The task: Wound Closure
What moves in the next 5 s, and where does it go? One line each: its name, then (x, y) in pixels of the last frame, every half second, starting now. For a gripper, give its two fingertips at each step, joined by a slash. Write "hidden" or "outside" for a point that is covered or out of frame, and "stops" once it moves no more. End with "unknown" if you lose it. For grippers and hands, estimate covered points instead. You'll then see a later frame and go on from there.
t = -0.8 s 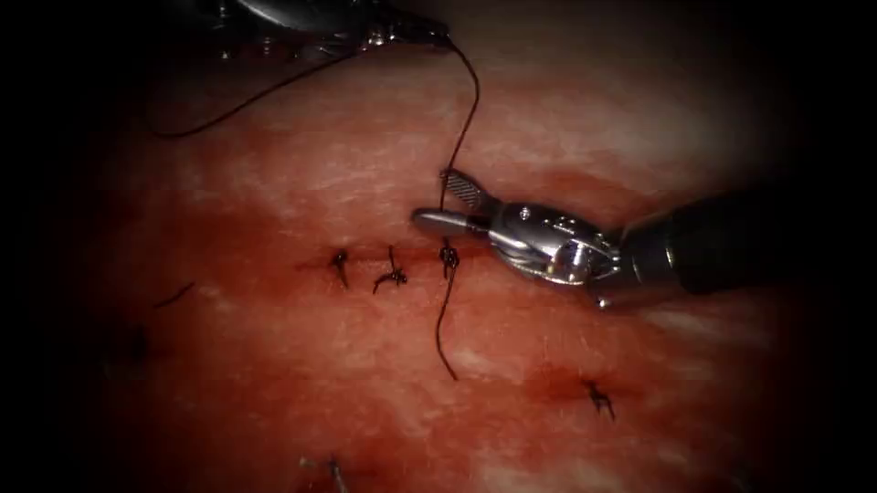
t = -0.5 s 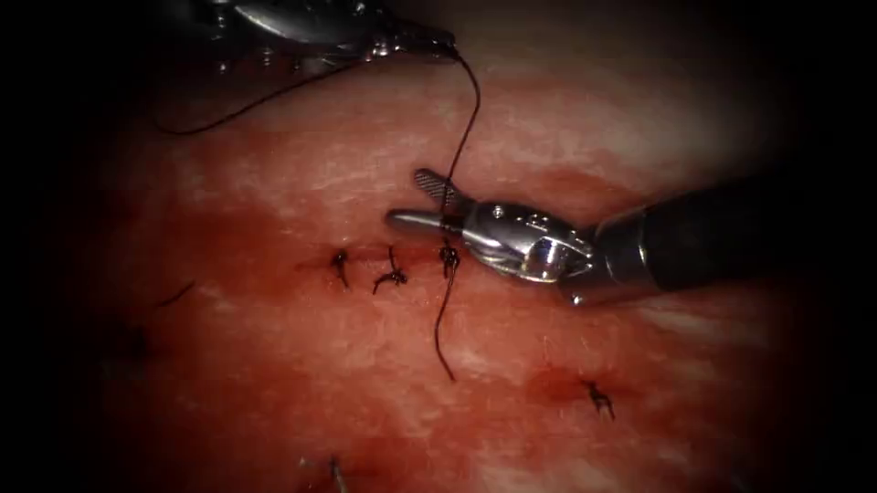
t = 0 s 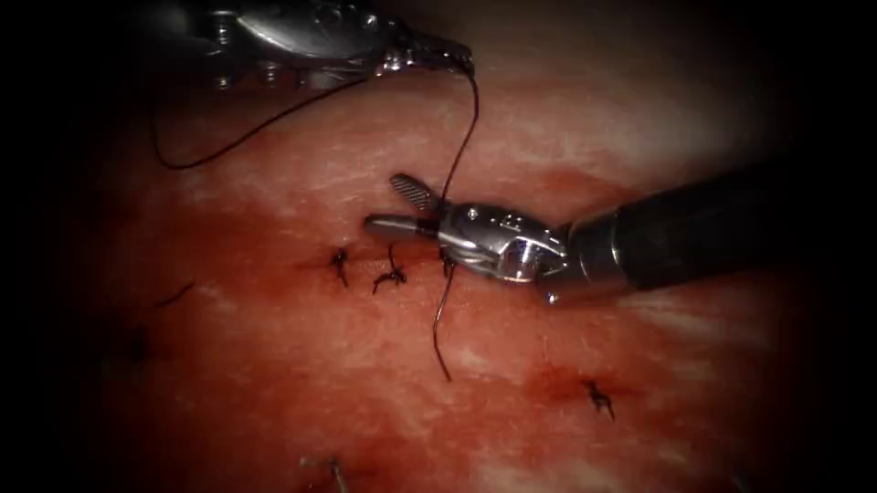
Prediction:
long black suture thread: (343, 96) (384, 88) (452, 107) (455, 143) (423, 181) (425, 184) (425, 187) stops
left gripper: (471, 53)/(471, 70) (474, 60)/(476, 79) (593, 71)/(594, 87) (546, 109)/(556, 167) (414, 190)/(429, 300) (431, 292)/(434, 379) (470, 327)/(470, 390) (464, 315)/(464, 343) (465, 310)/(465, 324) (470, 311)/(470, 325) (471, 313)/(471, 328)
right gripper: (393, 178)/(364, 223) (411, 168)/(391, 207) (513, 259)/(490, 311) (543, 299)/(519, 356) (529, 303)/(505, 360) (534, 297)/(510, 354) (537, 289)/(513, 345) (526, 277)/(504, 337) (479, 261)/(468, 323) (423, 255)/(422, 311) (394, 255)/(395, 306)

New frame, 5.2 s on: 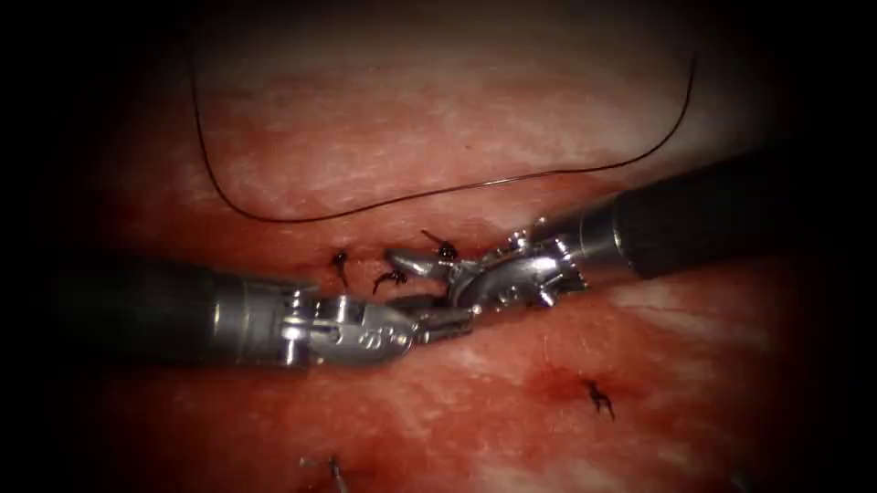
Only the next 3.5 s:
short black suture piece: (445, 325) (420, 334) (330, 348) (228, 358) stops
left gripper: (471, 314)/(471, 329) (446, 324)/(447, 340) (348, 332)/(351, 357) (224, 321)/(232, 373) (192, 298)/(202, 384) (223, 283)/(235, 355) (248, 265)/(254, 333) (273, 246)/(273, 312)
right gripper: (386, 255)/(388, 305) (416, 275)/(414, 305) (485, 253)/(473, 309) (513, 235)/(495, 294) (511, 232)/(494, 293) (514, 205)/(500, 271) (514, 229)/(505, 286) (514, 253)/(511, 301)

